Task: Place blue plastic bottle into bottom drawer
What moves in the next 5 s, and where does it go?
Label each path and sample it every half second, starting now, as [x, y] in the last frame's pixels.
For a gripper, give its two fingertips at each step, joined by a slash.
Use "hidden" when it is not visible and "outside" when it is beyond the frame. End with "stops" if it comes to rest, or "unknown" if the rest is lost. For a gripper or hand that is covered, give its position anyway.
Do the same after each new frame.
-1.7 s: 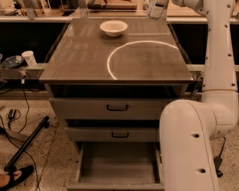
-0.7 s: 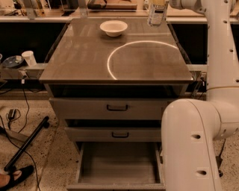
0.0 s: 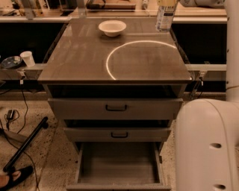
clear plastic bottle with blue label: [168, 7] [183, 8] [187, 8] [184, 10] [176, 16] [168, 24] [161, 31] [157, 34] [149, 39] [138, 46] [131, 51]
white robot gripper with yellow fingers: [158, 2]/[165, 0] [171, 3]/[178, 0] [175, 3]/[181, 0] [173, 4]/[179, 0] [166, 11]/[172, 3] [158, 19]/[164, 9] [150, 26]/[157, 16] [147, 29]/[153, 19] [138, 35]/[144, 24] [127, 42]/[131, 30] [120, 48]/[123, 35]

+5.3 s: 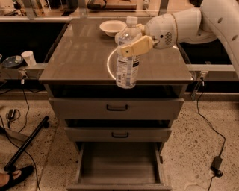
clear plastic bottle with blue label: [128, 54] [126, 52] [114, 44] [116, 46] [119, 53] [121, 63] [124, 72] [125, 79] [126, 86] [127, 92] [127, 97]
white robot gripper with yellow fingers: [117, 50]/[120, 37] [112, 50]/[117, 33] [92, 50]/[103, 22] [95, 51]/[106, 24] [98, 58]/[108, 31] [101, 68]/[112, 41] [105, 78]/[115, 51] [106, 85]/[116, 58] [107, 92]/[118, 65] [109, 97]/[119, 71] [109, 102]/[120, 76]

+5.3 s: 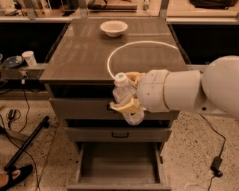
clear plastic bottle with blue label: [128, 100] [127, 107] [127, 120] [126, 135] [125, 150] [124, 148] [122, 145] [121, 142] [120, 138] [119, 140] [118, 141]
white robot gripper with yellow fingers: [110, 105]/[120, 79] [110, 113]/[119, 88] [110, 124]/[119, 101] [111, 138]/[119, 116] [112, 152]/[120, 132] [110, 150]/[118, 131] [109, 147]/[118, 128] [108, 142]/[117, 125] [107, 138]/[117, 121] [106, 139]/[116, 123] [106, 139]/[116, 124]

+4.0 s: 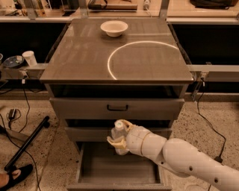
clear plastic bottle with blue label: [120, 138] [119, 140] [118, 141] [117, 142] [118, 148] [118, 156] [117, 159] [117, 157] [117, 146] [118, 150] [119, 154]
white robot gripper with yellow fingers: [107, 138]/[117, 121] [106, 139]/[116, 123] [106, 139]/[116, 124] [105, 141]/[115, 126] [106, 147]/[115, 132] [108, 154]/[116, 141] [107, 158]/[116, 145] [107, 156]/[115, 144] [108, 145]/[116, 134] [109, 149]/[117, 138] [111, 153]/[118, 142]

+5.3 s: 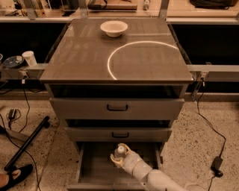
clear plastic bottle with blue label: [120, 157] [120, 160] [120, 162] [121, 166] [121, 168] [120, 168] [120, 169] stops
white robot gripper with yellow fingers: [111, 155]/[119, 144] [112, 158]/[120, 147] [112, 160]/[120, 151] [113, 163]/[121, 155] [114, 165]/[122, 157] [114, 166]/[122, 157] [114, 167]/[121, 158] [114, 168]/[121, 159] stops

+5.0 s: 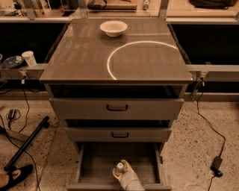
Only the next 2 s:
white robot gripper with yellow fingers: [114, 169]/[121, 161] [114, 168]/[124, 159] [111, 174]/[129, 156] [109, 178]/[133, 153] [109, 174]/[135, 150]

